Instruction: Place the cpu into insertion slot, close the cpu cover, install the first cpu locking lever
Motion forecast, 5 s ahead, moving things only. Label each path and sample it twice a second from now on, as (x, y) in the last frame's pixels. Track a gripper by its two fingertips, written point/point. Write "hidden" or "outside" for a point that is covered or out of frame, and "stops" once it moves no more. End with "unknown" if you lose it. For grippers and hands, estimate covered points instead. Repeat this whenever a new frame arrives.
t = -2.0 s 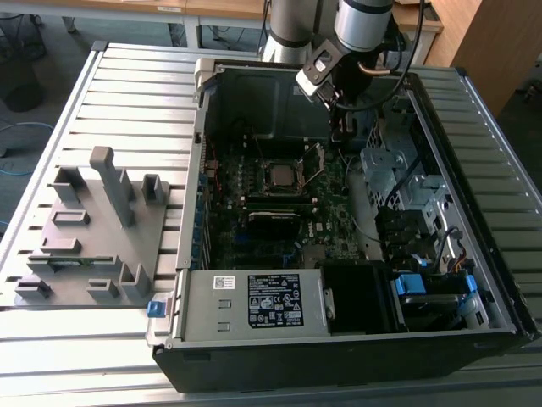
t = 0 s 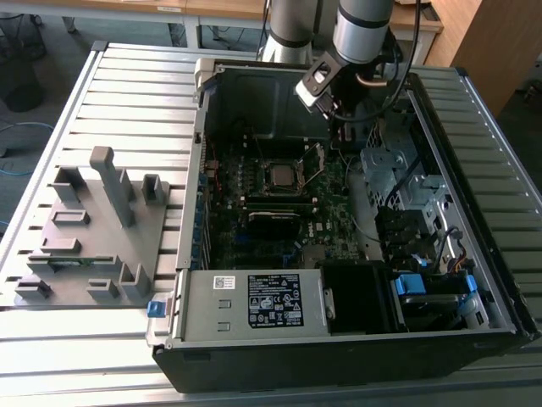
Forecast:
metal CPU socket cover: (311, 165) (311, 165) (311, 165) (311, 165) (310, 165) (309, 164) (308, 163) (306, 163) (304, 162) (302, 162) (293, 168)
robot gripper: (334, 155)/(340, 157) (333, 156)/(340, 157) (332, 156)/(339, 158) (330, 157)/(337, 159) (328, 157)/(335, 159) (326, 157)/(333, 159) (324, 157)/(330, 159) (320, 157)/(327, 159) (316, 157)/(323, 159) (312, 157)/(318, 159) (308, 156)/(315, 158)

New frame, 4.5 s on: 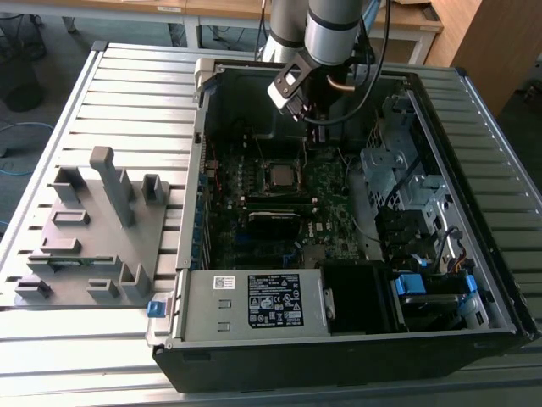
metal CPU socket cover: (302, 162) (293, 168) (283, 176) stops

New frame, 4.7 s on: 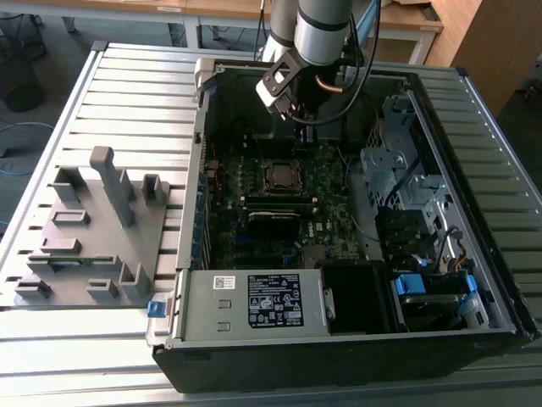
robot gripper: (303, 156)/(310, 158) (303, 156)/(310, 158) (303, 156)/(310, 158) (302, 156)/(309, 158) (300, 157)/(307, 159) (300, 157)/(307, 159) (298, 157)/(305, 159) (296, 158)/(302, 159) (293, 159)/(300, 161) stops

